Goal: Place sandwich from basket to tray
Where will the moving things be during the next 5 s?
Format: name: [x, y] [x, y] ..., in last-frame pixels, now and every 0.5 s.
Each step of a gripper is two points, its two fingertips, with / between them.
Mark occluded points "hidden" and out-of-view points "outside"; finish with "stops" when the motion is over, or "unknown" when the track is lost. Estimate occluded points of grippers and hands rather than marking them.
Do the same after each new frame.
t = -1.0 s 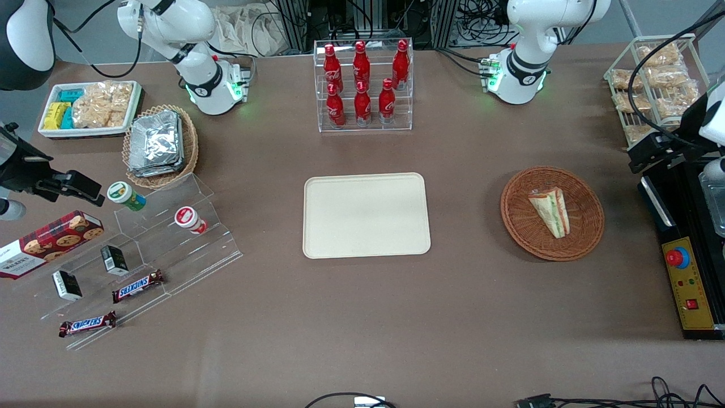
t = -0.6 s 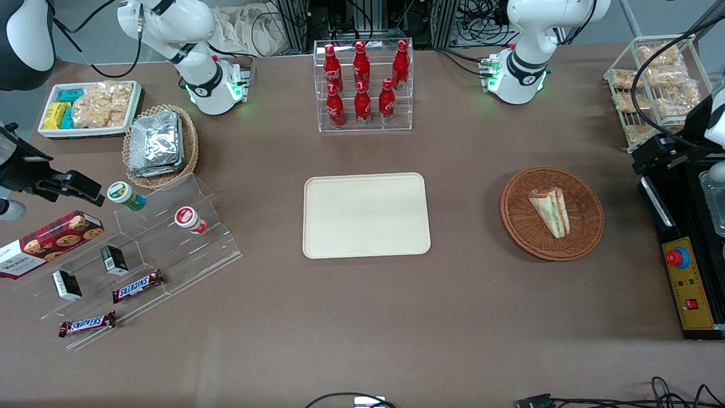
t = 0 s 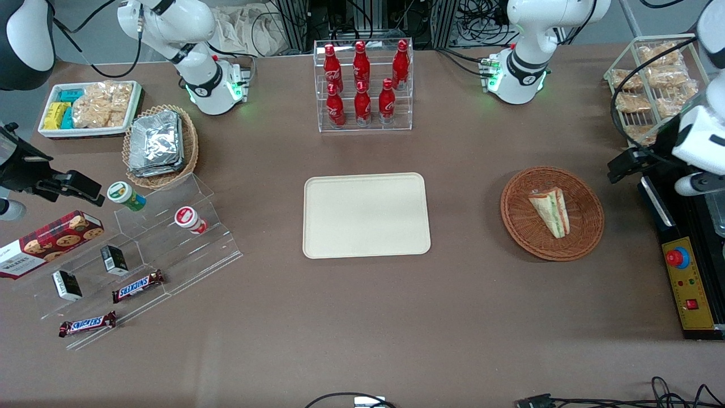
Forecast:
wrapped triangular sandwich: [552, 211] [552, 211] [552, 211] [552, 211] [552, 211] [553, 210] [572, 197] [591, 184] [618, 170] [528, 183] [444, 194]
gripper: [612, 179]/[657, 169] [587, 184]/[624, 176] [565, 209]/[596, 199] [548, 215]/[574, 203] [542, 210]/[567, 198] [546, 208]/[557, 203] [550, 207]/[555, 204] [584, 181]/[592, 178] [617, 160]/[627, 159] [527, 166]/[537, 166] [434, 170]/[444, 171]

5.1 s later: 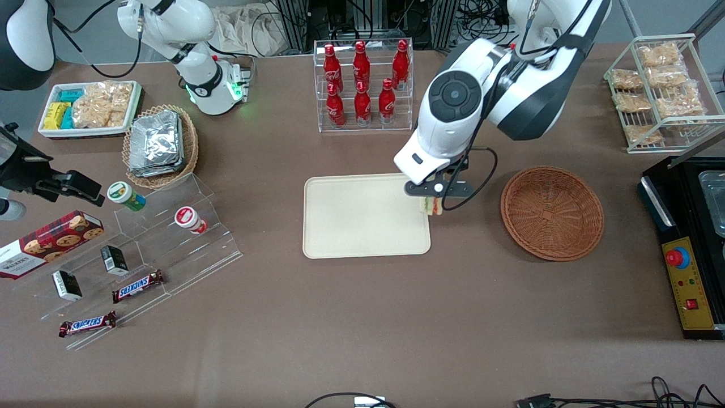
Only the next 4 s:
wrapped triangular sandwich: [432, 196] [423, 205] [413, 214] stops
gripper: [428, 174]/[437, 174] [415, 198]/[423, 198] [409, 207]/[416, 207] [407, 209]/[417, 209] [398, 209]/[427, 207] [401, 211]/[432, 208] [411, 210]/[448, 205] [499, 221]/[541, 210] [591, 210]/[633, 197]

